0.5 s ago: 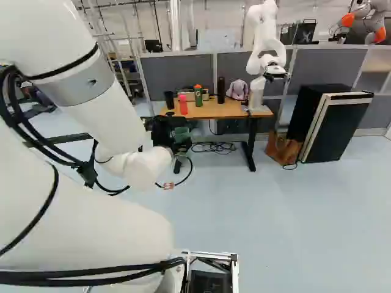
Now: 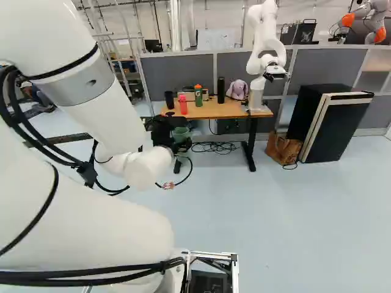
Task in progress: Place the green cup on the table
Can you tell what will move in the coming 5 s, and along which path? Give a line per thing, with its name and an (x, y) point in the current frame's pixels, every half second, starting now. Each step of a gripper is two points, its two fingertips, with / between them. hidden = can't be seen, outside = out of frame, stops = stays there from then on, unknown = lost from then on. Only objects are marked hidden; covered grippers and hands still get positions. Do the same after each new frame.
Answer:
green cup: (181, 143) (181, 143) (181, 143) (182, 142) (185, 134) (188, 126) (192, 121) (197, 115) (199, 117) (202, 119) (202, 123)
left gripper: (171, 141)/(191, 142) (171, 141)/(191, 142) (171, 141)/(191, 142) (172, 139)/(191, 141) (175, 131)/(194, 132) (179, 123)/(196, 125) (184, 118)/(200, 119) (189, 112)/(205, 113) (192, 114)/(207, 115) (194, 117)/(209, 118) (195, 121)/(209, 121)
right gripper: (271, 82)/(287, 81) (282, 89)/(300, 88) (293, 96)/(314, 95) (303, 103)/(326, 102) (310, 108)/(334, 107) (316, 112)/(341, 110) stops

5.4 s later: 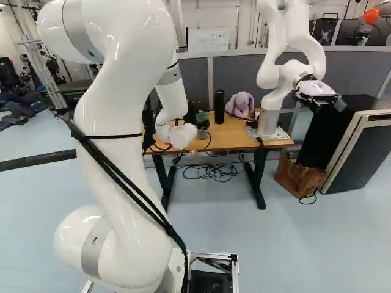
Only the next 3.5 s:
left gripper: (195, 123)/(210, 124) (180, 123)/(215, 124) (179, 122)/(214, 123) (175, 124)/(213, 125) (170, 125)/(211, 126) (163, 127)/(208, 128) (152, 132)/(203, 132) (146, 139)/(200, 137)

